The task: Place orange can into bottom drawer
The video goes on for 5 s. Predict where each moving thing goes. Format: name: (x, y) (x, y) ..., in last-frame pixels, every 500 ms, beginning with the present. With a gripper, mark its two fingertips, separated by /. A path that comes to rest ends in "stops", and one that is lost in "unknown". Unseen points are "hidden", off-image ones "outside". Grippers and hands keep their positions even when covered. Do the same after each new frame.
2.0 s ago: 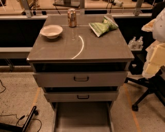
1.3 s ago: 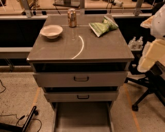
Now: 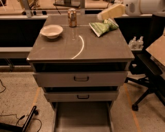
robot gripper with yellow fingers: (99, 17)/(114, 1) (92, 10)/(103, 1) (92, 8)/(102, 1) (87, 7)/(96, 1) (81, 7)/(88, 2) (76, 11)/(82, 6) (69, 14)/(75, 8) (63, 14)/(70, 9) (60, 14)/(67, 9) (61, 15)/(67, 10) (61, 16)/(67, 12)

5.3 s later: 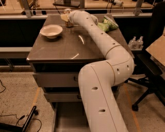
orange can: (68, 18) (67, 18) (67, 18) (67, 18) (69, 13) (73, 6) (78, 0) (86, 1) (91, 7) (93, 19) (93, 37)
robot gripper with yellow fingers: (61, 16)/(68, 12) (61, 17)/(66, 13) (61, 17)/(65, 14) (62, 16)/(66, 13) (64, 10)/(68, 9) (67, 3)/(72, 2) outside (81, 0)/(89, 0) (84, 5)/(92, 3) (86, 17)/(94, 11) (86, 37)/(95, 29)

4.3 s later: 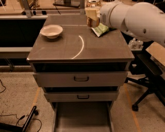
orange can: (93, 13) (93, 31) (97, 43) (101, 49) (102, 49) (108, 53) (124, 66) (138, 79) (143, 89) (144, 97) (140, 98)
robot gripper with yellow fingers: (86, 11)/(94, 5) (86, 30)/(95, 23) (90, 43)/(100, 35) (94, 49)/(105, 40) (96, 49)/(106, 40) (102, 54)/(113, 44) (118, 67)/(128, 57) (132, 81)/(141, 70) (138, 91)/(146, 81) (139, 98)/(147, 88) (136, 99)/(143, 90)

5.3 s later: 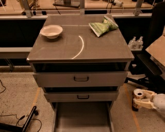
orange can: (138, 98) (135, 105) (130, 110) (124, 113) (117, 115) (111, 116) (104, 118) (98, 120) (93, 121) (88, 122) (84, 123)
robot gripper with yellow fingers: (134, 100)/(140, 90) (131, 108)/(136, 98) (127, 113)/(131, 103) (122, 116)/(126, 106) (115, 118)/(118, 108) (108, 120)/(111, 110) (102, 122)/(104, 112) (96, 124)/(98, 114) (91, 125)/(93, 115) (86, 127)/(88, 117) (82, 128)/(83, 118)

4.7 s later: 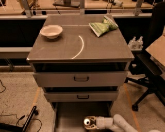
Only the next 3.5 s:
orange can: (87, 123) (82, 124) (79, 124) (77, 123) (76, 123) (75, 124) stops
robot gripper with yellow fingers: (85, 127)/(87, 117) (81, 129)/(82, 119) (77, 129)/(79, 119) (75, 128)/(77, 118) (74, 129)/(76, 119) (74, 129)/(75, 119) (73, 129)/(74, 119) (72, 129)/(74, 119)

